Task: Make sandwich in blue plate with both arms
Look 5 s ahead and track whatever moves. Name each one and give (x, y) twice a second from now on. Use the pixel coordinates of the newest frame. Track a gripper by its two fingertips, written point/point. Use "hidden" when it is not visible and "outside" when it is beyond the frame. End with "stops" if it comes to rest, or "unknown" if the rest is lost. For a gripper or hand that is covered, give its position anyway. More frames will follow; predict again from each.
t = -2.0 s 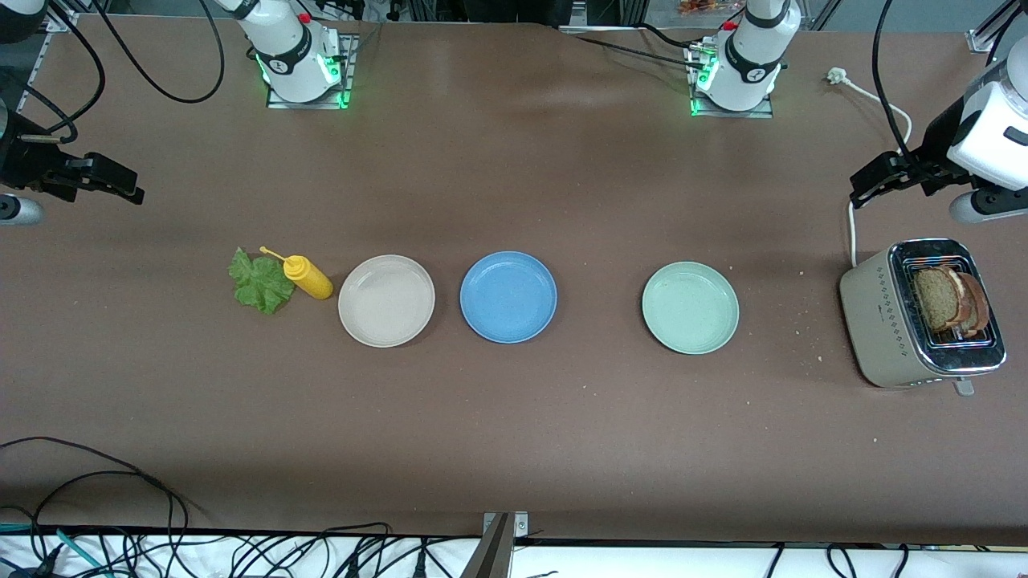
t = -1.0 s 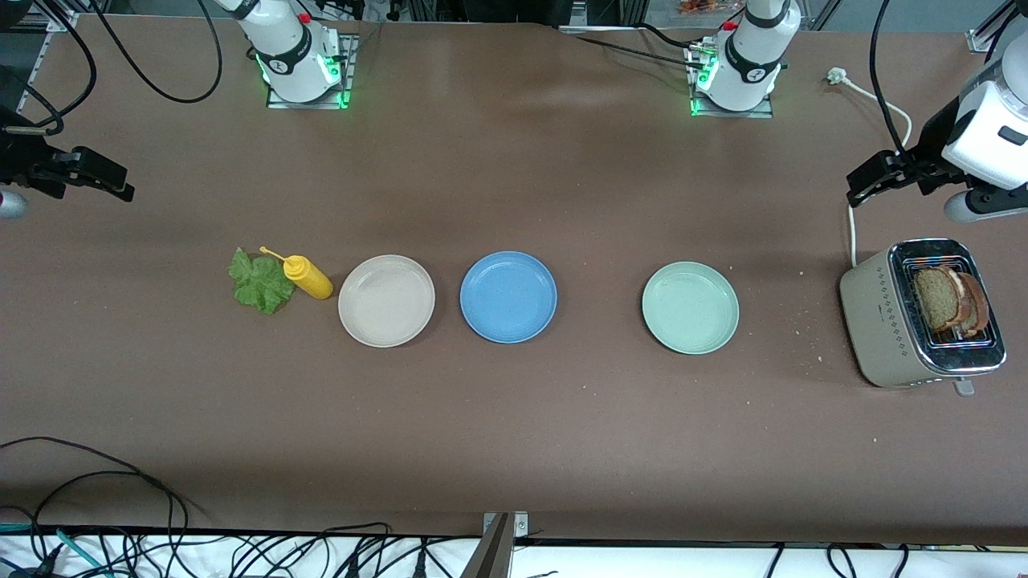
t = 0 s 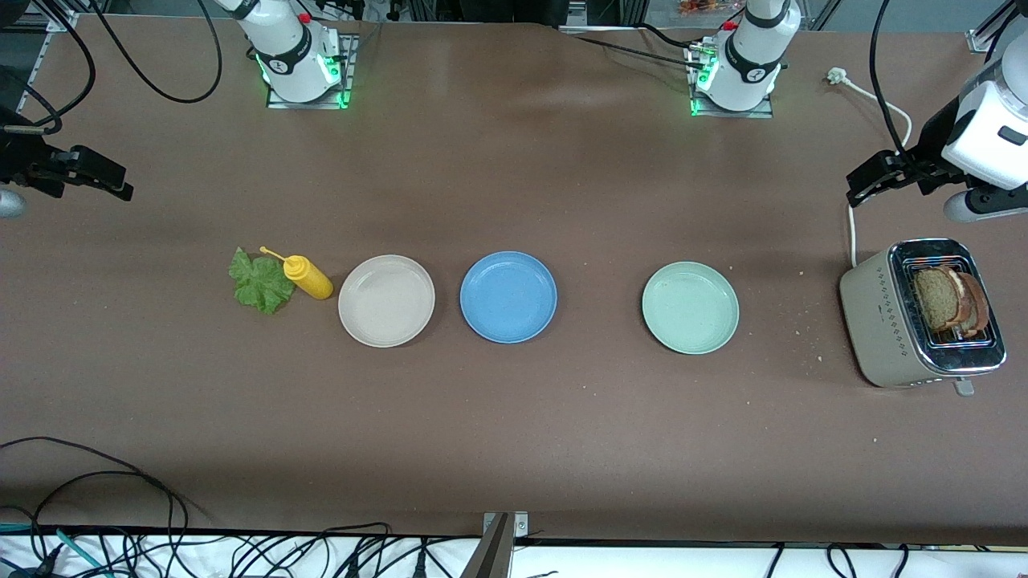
robot's left gripper: (852, 200)/(918, 189) (852, 200)/(918, 189) (853, 200)/(918, 189) (854, 200)/(919, 189) (855, 200)/(920, 188) (858, 200)/(923, 189) (858, 201)/(924, 189) (858, 200)/(924, 189) (870, 203)/(935, 193) (858, 237)/(918, 225) (868, 265)/(923, 252)

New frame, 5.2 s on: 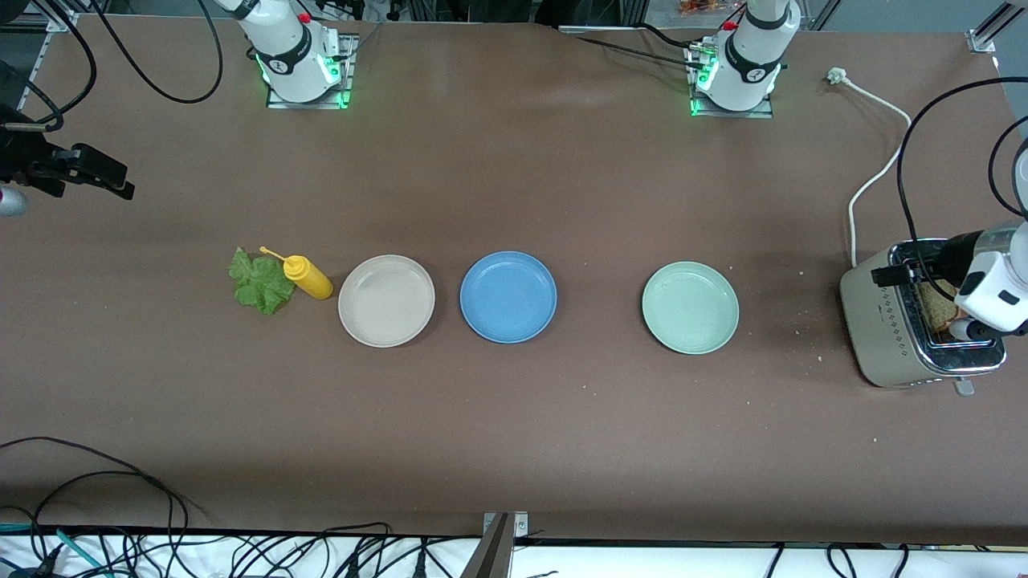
robot's left gripper: (874, 274)/(929, 262) (890, 285)/(943, 277) (905, 288)/(956, 282) (915, 289)/(965, 286) (921, 290)/(971, 289) (922, 290)/(970, 290) (928, 291)/(953, 291) (936, 291)/(941, 291) (938, 291)/(942, 291) (941, 294)/(945, 294) (957, 287)/(962, 287)

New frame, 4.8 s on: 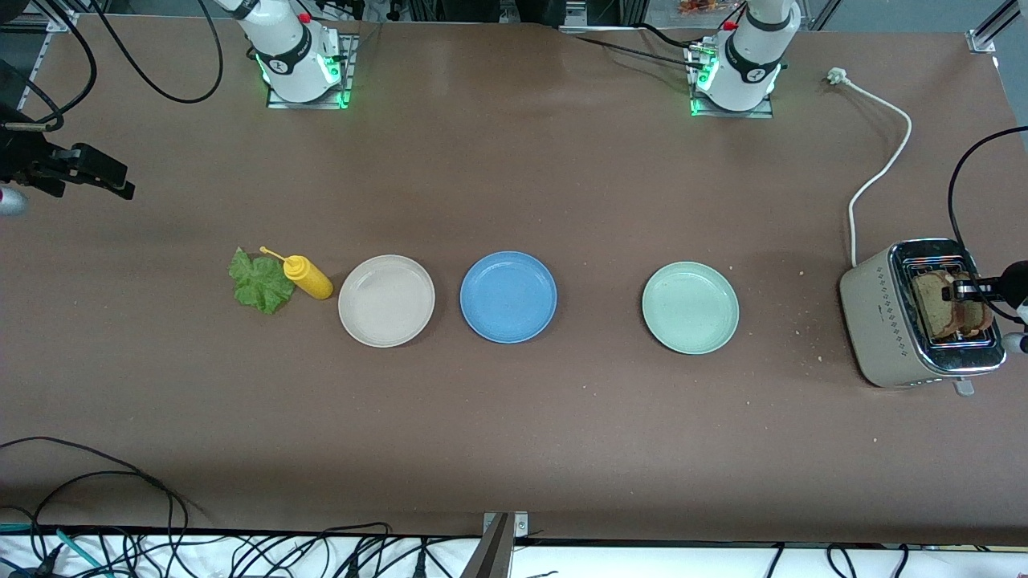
bread slice: (936, 303) (965, 285) (949, 281) (864, 287) (723, 282) (603, 276) (538, 276) (508, 292) (496, 289) (495, 291) (493, 298)
robot's left gripper: (945, 294)/(949, 294) (987, 265)/(991, 265) (977, 251)/(982, 252) (880, 262)/(885, 263) (739, 258)/(743, 259) (617, 259)/(621, 259) (546, 263)/(549, 263) (519, 276)/(522, 276) (505, 273)/(508, 274) (503, 276)/(507, 276) (503, 283)/(507, 283)

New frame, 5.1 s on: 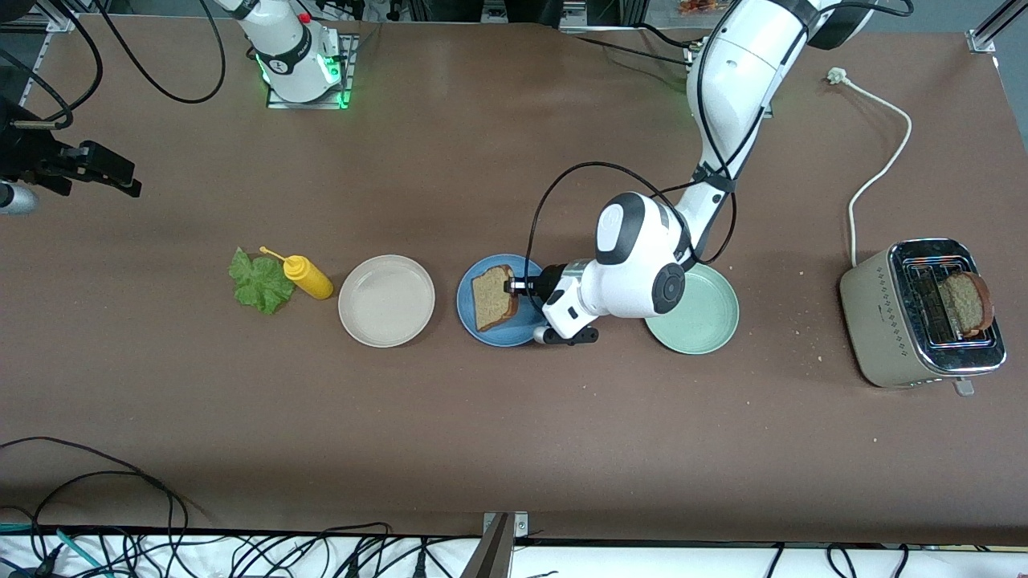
green lettuce leaf: (260, 281) (260, 281) (260, 281) (260, 281) (260, 281) (260, 281) (260, 281) (251, 279) (233, 275) (216, 271) (220, 244)
robot's left gripper: (504, 284)/(508, 284) (507, 294)/(531, 294) (555, 326)/(589, 323) (632, 332)/(674, 336) (716, 286)/(766, 298) (812, 222)/(873, 231) (860, 179)/(924, 183) (858, 177)/(921, 180) (853, 181)/(916, 185) (857, 189)/(925, 193) (859, 189)/(928, 193)
robot's right gripper: (71, 189)/(135, 191) (70, 189)/(134, 191) (74, 187)/(137, 188) (99, 215)/(157, 217) (133, 260)/(186, 263) (159, 285)/(207, 286) (204, 296)/(243, 296) (231, 290)/(249, 290) (236, 293)/(238, 293) (200, 280)/(202, 280) (191, 250)/(193, 250)

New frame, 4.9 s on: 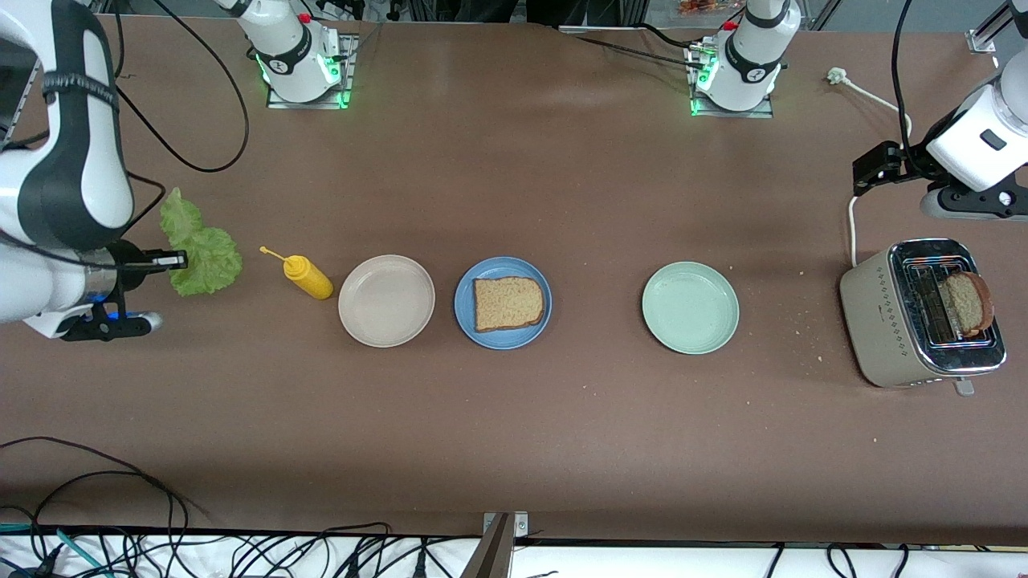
green lettuce leaf: (199, 249) (299, 232) (404, 260) (465, 282) (490, 290) (495, 300) (492, 306) stops
robot's right gripper: (181, 256)/(183, 256) (280, 238)/(283, 239) (388, 264)/(390, 264) (459, 286)/(461, 287) (477, 289)/(479, 290) (483, 292)/(493, 296) (456, 290)/(495, 305) (378, 268)/(429, 277) (251, 250)/(308, 246) (136, 237)/(186, 218) (131, 254)/(161, 223)

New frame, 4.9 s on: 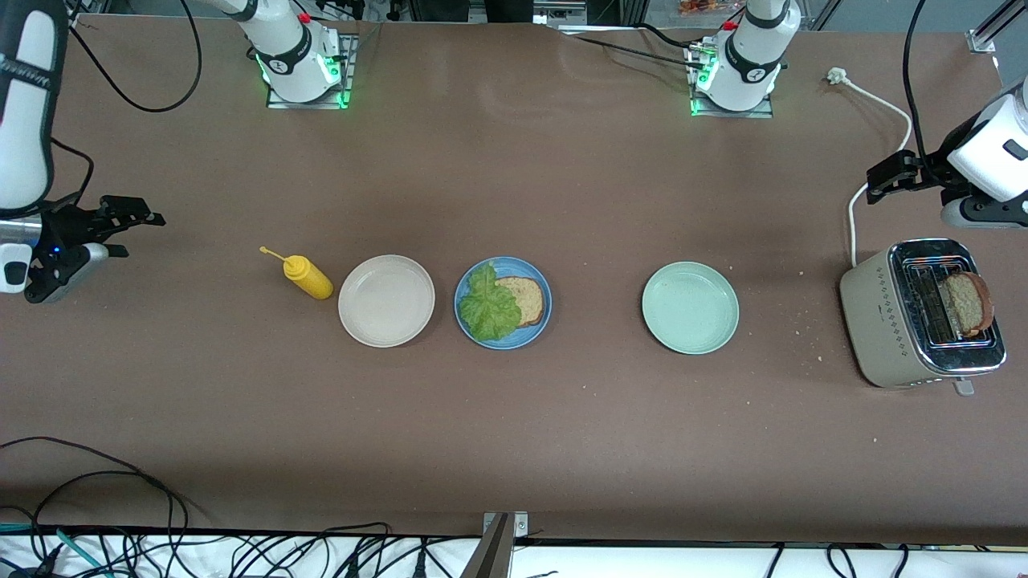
yellow mustard bottle: (305, 275) (305, 275) (305, 275) (305, 275) (305, 275) (305, 275) (306, 274) (306, 273) (307, 274) (308, 286) (308, 295)
robot's right gripper: (126, 249)/(161, 221) (160, 275)/(177, 237) (195, 284)/(203, 243) (234, 289)/(234, 248) (254, 296)/(252, 253) (274, 300)/(271, 258) (299, 298)/(293, 257) (313, 293)/(306, 254) (316, 282)/(314, 268) (305, 288)/(304, 283) (327, 301)/(326, 299)

